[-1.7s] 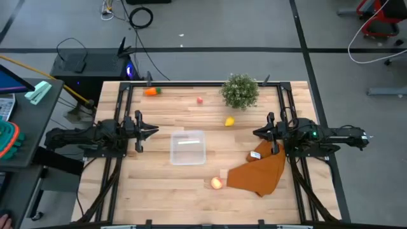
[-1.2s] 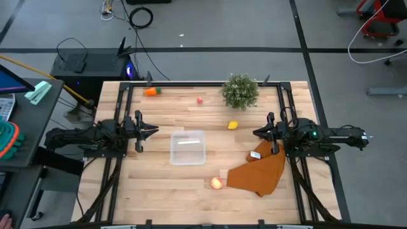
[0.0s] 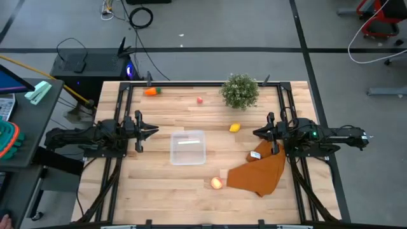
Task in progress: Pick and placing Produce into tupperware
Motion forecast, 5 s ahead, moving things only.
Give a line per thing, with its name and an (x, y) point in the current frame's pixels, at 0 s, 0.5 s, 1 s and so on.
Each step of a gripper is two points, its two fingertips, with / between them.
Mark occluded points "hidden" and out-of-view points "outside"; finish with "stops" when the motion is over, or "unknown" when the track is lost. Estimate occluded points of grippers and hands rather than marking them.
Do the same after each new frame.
yellow lemon: (235, 128) (234, 127) (233, 125) (231, 123) (228, 120) (226, 117) (223, 114) stops
robot's left gripper: (159, 128)/(159, 130) (159, 128)/(159, 130) (159, 128)/(159, 130) (159, 128)/(159, 130) (159, 128)/(159, 130) (159, 128)/(159, 130) (159, 128)/(159, 130) (150, 117)/(151, 119) (128, 102)/(128, 104) (134, 87)/(135, 88) (167, 64)/(168, 65)
robot's right gripper: (253, 133)/(253, 133) (253, 133)/(253, 133) (253, 133)/(253, 133) (253, 133)/(253, 133) (253, 133)/(253, 133) (253, 133)/(253, 133) (253, 133)/(253, 133) (253, 133)/(253, 133) (253, 133)/(253, 133) (253, 133)/(253, 133) (263, 123)/(263, 123)

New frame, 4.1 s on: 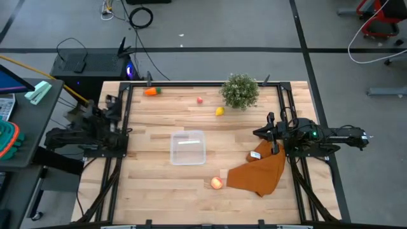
yellow lemon: (219, 111) (221, 112) (222, 113) (224, 115) (226, 118) (228, 120) (231, 123) (231, 123) (229, 121) (227, 119) (226, 117)
robot's left gripper: (121, 99)/(121, 100) (139, 82)/(139, 84) (176, 63)/(177, 64) (193, 63)/(194, 65) (188, 67)/(189, 69) (165, 72)/(166, 74) (156, 70)/(158, 72) (155, 86)/(158, 89) (153, 85)/(157, 92) (149, 89)/(154, 97) (153, 89)/(156, 97)
robot's right gripper: (253, 133)/(253, 133) (254, 132)/(254, 132) (264, 123)/(264, 123) (272, 103)/(272, 103) (229, 97)/(229, 94) (217, 81)/(218, 78) (212, 83)/(213, 81) stops

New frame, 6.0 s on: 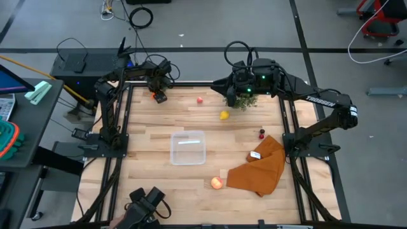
orange toy carrot: (155, 93) (160, 88) (166, 83) hidden hidden hidden hidden hidden hidden (185, 149) (186, 151)
yellow lemon: (225, 115) (226, 117) (228, 118) (230, 121) stops
robot's left gripper: (155, 93)/(158, 98) (159, 90)/(162, 95) (167, 83)/(170, 87) (177, 92)/(180, 98) (192, 110)/(194, 116) (196, 127)/(198, 133) (192, 134)/(194, 141) (186, 140)/(187, 148) (181, 147)/(182, 153) (183, 146)/(184, 153) (184, 146)/(185, 153)
robot's right gripper: (211, 86)/(213, 83) (211, 86)/(213, 83) (216, 82)/(218, 79) (232, 74)/(234, 70) (247, 70)/(250, 67) (250, 75)/(252, 71) (249, 77)/(251, 74) (244, 85)/(246, 82) (240, 88)/(242, 85) (236, 89)/(239, 86) (236, 89)/(239, 86)

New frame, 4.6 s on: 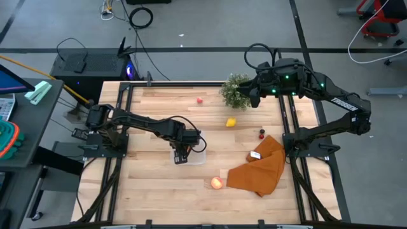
orange toy carrot: (186, 149) (186, 151) (184, 158) stops
robot's left gripper: (183, 146)/(184, 153) (184, 147)/(185, 154) (183, 149)/(184, 155) (184, 149)/(184, 157) (183, 148)/(184, 157) (189, 143)/(189, 152) (194, 130)/(194, 140) (190, 105)/(191, 113) (189, 97)/(190, 105) (196, 87)/(197, 94) (199, 83)/(202, 90)
robot's right gripper: (236, 89)/(239, 86) (236, 89)/(239, 86) (236, 89)/(239, 86) (236, 89)/(239, 86) (236, 89)/(239, 86) (236, 89)/(239, 86) (236, 89)/(239, 86) (241, 94)/(243, 90) (244, 104)/(244, 100) stops

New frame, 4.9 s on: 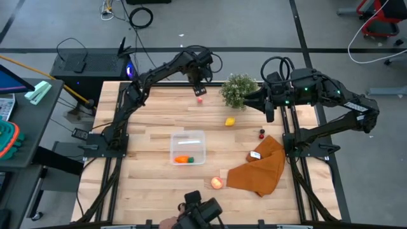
robot's left gripper: (198, 83)/(201, 89) (200, 91)/(204, 97) (199, 91)/(202, 98) (197, 96)/(201, 104) (199, 97)/(203, 104) (199, 96)/(204, 103) (199, 97)/(203, 104) (199, 98)/(203, 104) (200, 99)/(203, 103) (200, 99)/(203, 103) (197, 101)/(199, 105)

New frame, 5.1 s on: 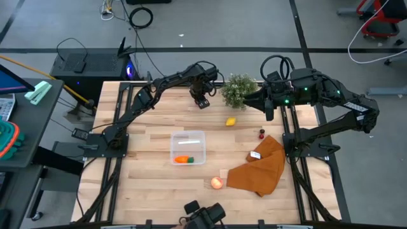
robot's left gripper: (197, 101)/(199, 104) (191, 94)/(194, 98) (192, 97)/(194, 101) (198, 117)/(200, 122) (192, 135)/(193, 140) (185, 141)/(186, 145) (183, 142)/(184, 146) (183, 147)/(183, 151) stops
robot's right gripper: (243, 102)/(244, 98) (243, 102)/(245, 98) (244, 102)/(244, 98) (246, 102)/(247, 97) (254, 100)/(255, 96) (251, 109)/(251, 105) (239, 117)/(240, 113) stops

